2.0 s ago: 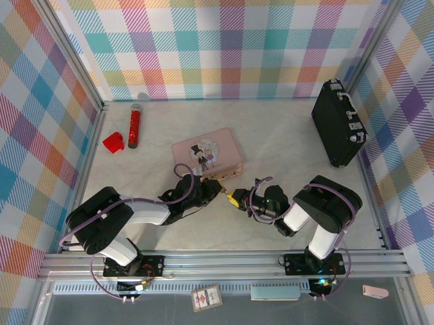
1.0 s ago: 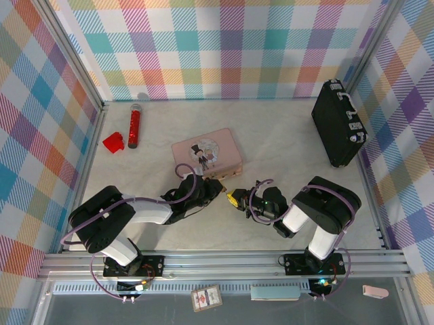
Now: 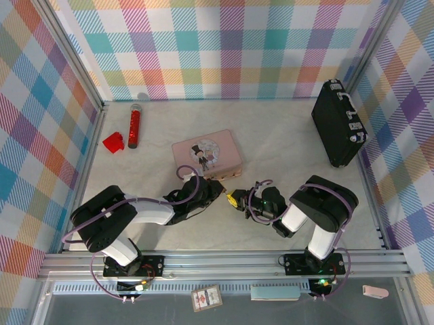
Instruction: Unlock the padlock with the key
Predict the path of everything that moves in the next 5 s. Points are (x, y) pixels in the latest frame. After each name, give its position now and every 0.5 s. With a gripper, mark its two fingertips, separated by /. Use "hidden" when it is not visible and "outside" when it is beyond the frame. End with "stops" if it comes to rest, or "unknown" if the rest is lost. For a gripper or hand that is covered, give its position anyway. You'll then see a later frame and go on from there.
pink tin box: (207, 158) (207, 156) (207, 155) (208, 156) (211, 159) (214, 162) (215, 163) stops
small silver key: (227, 194) (227, 191) (228, 189) (230, 188) (230, 191) (230, 197) (230, 200) (229, 202) stops
robot's right gripper: (228, 194)/(228, 194) (229, 191)/(229, 191) (230, 187)/(230, 188) (230, 187)/(230, 187) (232, 188)/(233, 195) (242, 179)/(245, 183) (239, 203)/(245, 199) (232, 209)/(237, 203) (229, 208)/(233, 203) (227, 204)/(230, 201) (228, 203)/(229, 202)

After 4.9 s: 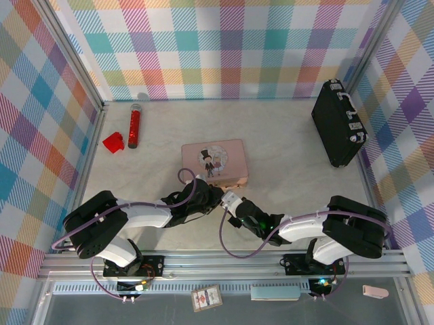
robot's left gripper: (224, 195)/(225, 194) (224, 195)/(225, 194) (225, 195)/(226, 194) (226, 194)/(227, 193) (220, 194)/(226, 188) (204, 189)/(214, 183) (200, 189)/(212, 184) (195, 191)/(209, 187) (166, 178)/(186, 173) (172, 179)/(192, 173) (180, 179)/(197, 174)
robot's right gripper: (228, 203)/(229, 202) (228, 203)/(229, 203) (229, 203)/(230, 203) (230, 203)/(230, 203) (231, 204)/(231, 204) (232, 205)/(232, 205) (230, 208)/(230, 208) (227, 205)/(232, 205) (231, 194)/(239, 194) (225, 193)/(233, 194) (221, 190)/(228, 191)

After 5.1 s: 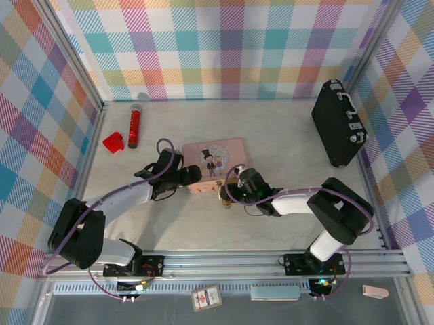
pink tin box: (216, 165) (216, 165) (216, 165) (216, 165) (220, 165) (224, 165) stops
brass padlock: (224, 196) (223, 197) (220, 198) (221, 198) (227, 196) (231, 194) (231, 194) (231, 193) (232, 192) (234, 191) (239, 189)
small silver key: (228, 207) (225, 208) (219, 209) (220, 209) (224, 207) (224, 205) (223, 204) (223, 203) (223, 200) (224, 197) (229, 194)
robot's left gripper: (180, 180)/(197, 174) (180, 182)/(197, 176) (181, 183)/(198, 176) (187, 185)/(204, 179) (193, 186)/(209, 181) (196, 187)/(213, 181) (195, 185)/(211, 178) stops
robot's right gripper: (221, 191)/(228, 191) (218, 189)/(221, 189) (219, 190)/(219, 190) (222, 189)/(222, 189) (228, 188)/(228, 188) (233, 187)/(233, 187) (234, 187)/(234, 187) (236, 187)/(236, 187) (237, 187)/(237, 187) (239, 186)/(239, 186) (244, 185)/(244, 185)

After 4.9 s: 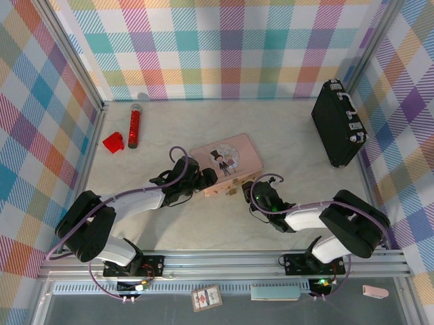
pink tin box: (227, 165) (227, 165) (227, 165) (236, 150) (240, 140) stops
brass padlock: (238, 189) (245, 190) (252, 190) (252, 194) (250, 203) (242, 206) (231, 207) stops
small silver key: (227, 194) (235, 196) (243, 198) (249, 204) (251, 212) (245, 215) (236, 217) stops
robot's left gripper: (198, 184)/(213, 176) (198, 184)/(213, 176) (199, 182)/(215, 174) (209, 165)/(224, 158) (198, 148)/(217, 141) (152, 171)/(175, 164) (141, 187)/(164, 181) (137, 190)/(161, 184) (126, 177)/(152, 169) (124, 179)/(150, 173) (130, 170)/(155, 168)
robot's right gripper: (244, 185)/(244, 185) (249, 186)/(250, 186) (256, 185)/(256, 185) (254, 185)/(254, 185) (251, 195)/(251, 195) (241, 198)/(241, 198) (227, 201)/(227, 201) (224, 200)/(232, 197) (250, 181)/(271, 172) (283, 182)/(310, 179) (284, 183)/(312, 180)

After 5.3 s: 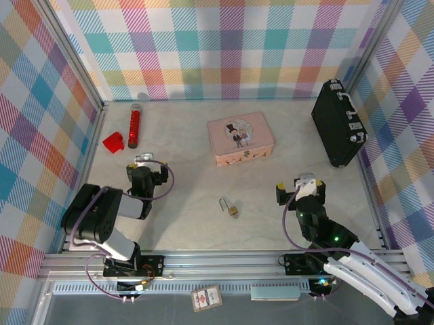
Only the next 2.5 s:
robot's right gripper: (283, 183)/(310, 180) (281, 174)/(308, 171) (291, 163)/(315, 164) (286, 161)/(308, 160) (290, 153)/(313, 155) (291, 153)/(314, 155)

